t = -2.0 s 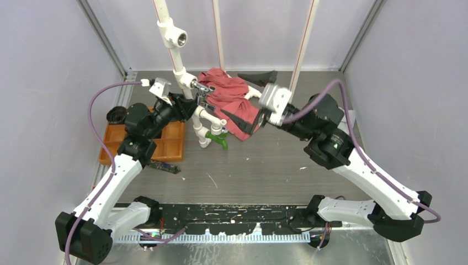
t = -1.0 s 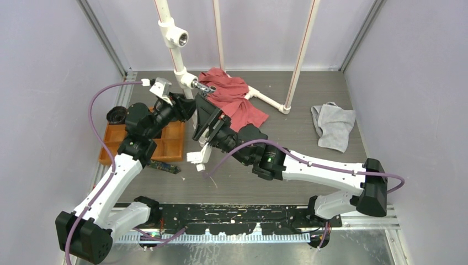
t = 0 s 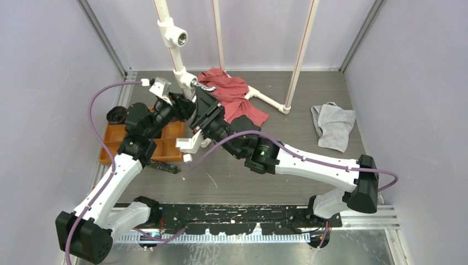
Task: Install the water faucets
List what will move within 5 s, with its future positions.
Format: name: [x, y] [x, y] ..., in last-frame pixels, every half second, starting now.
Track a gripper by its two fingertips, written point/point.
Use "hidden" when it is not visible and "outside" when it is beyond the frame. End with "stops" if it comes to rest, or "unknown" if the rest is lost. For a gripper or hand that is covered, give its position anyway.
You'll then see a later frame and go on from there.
chrome faucet: [200, 91] [198, 86] [203, 80] [204, 86] [208, 88] [208, 89] [207, 89] [207, 89] [208, 92] stops
robot's right gripper: [198, 93]/[197, 88] [196, 88]/[200, 80] [197, 81]/[200, 79] [206, 78]/[216, 82] [233, 87]/[252, 67] [206, 115]/[217, 86] [199, 91]/[206, 76] [201, 92]/[204, 85] [203, 86]/[203, 90] [235, 84]/[250, 70] [223, 110]/[236, 78]

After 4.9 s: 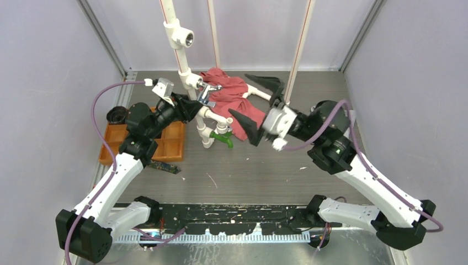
chrome faucet: [208, 94] [208, 94] [207, 93] [204, 90] [209, 83] [209, 85] [213, 89] [213, 89] [212, 89] [210, 91] [207, 93]
robot's right gripper: [229, 108]/[244, 75] [205, 111]/[202, 91] [201, 97]/[199, 88] [196, 92]/[200, 81] [206, 78]/[211, 75] [209, 74]/[211, 77] [231, 68]/[249, 66] [228, 99]/[241, 68] [209, 95]/[215, 71] [204, 92]/[207, 85] [207, 87]/[208, 91]

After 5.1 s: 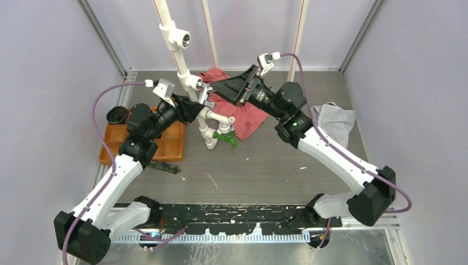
robot's left gripper: [198, 98]/[204, 102] [196, 99]/[203, 103] [195, 100]/[202, 104] [189, 94]/[206, 104] [188, 94]/[205, 104] [190, 96]/[207, 106] [192, 96]/[207, 107] stops
robot's right gripper: [211, 84]/[213, 89] [231, 90]/[247, 64] [213, 123]/[221, 93] [201, 107]/[200, 91] [198, 100]/[199, 90] [194, 96]/[201, 84] [204, 79]/[210, 77] [210, 73]/[212, 78] [225, 75]/[242, 74] [221, 108]/[232, 79] [206, 101]/[212, 83]

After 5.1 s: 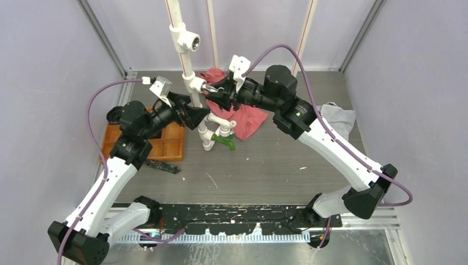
chrome faucet: [214, 92] [207, 97] [208, 98] [208, 98] [208, 98] [206, 96] [204, 95] [207, 90] [213, 85] [215, 85] [217, 85]
robot's right gripper: [206, 96]/[209, 87] [198, 97]/[200, 96] [210, 99]/[217, 93] [231, 114]/[245, 80] [207, 113]/[209, 95] [202, 104]/[199, 95] [198, 98]/[199, 92] [202, 86]/[208, 77] [212, 78]/[215, 78] [229, 68]/[242, 67] [233, 104]/[248, 72]

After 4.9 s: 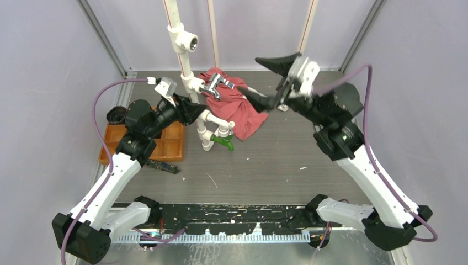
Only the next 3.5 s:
robot's left gripper: [199, 100]/[206, 105] [199, 100]/[206, 105] [199, 100]/[206, 104] [199, 100]/[206, 104] [200, 99]/[206, 103] [201, 100]/[207, 104] [181, 103]/[199, 116] [162, 131]/[185, 133]
robot's right gripper: [238, 86]/[254, 59] [211, 109]/[216, 83] [209, 97]/[211, 82] [207, 90]/[209, 81] [206, 90]/[211, 79] [210, 98]/[223, 73] [284, 76]/[315, 74] [285, 113]/[308, 120]

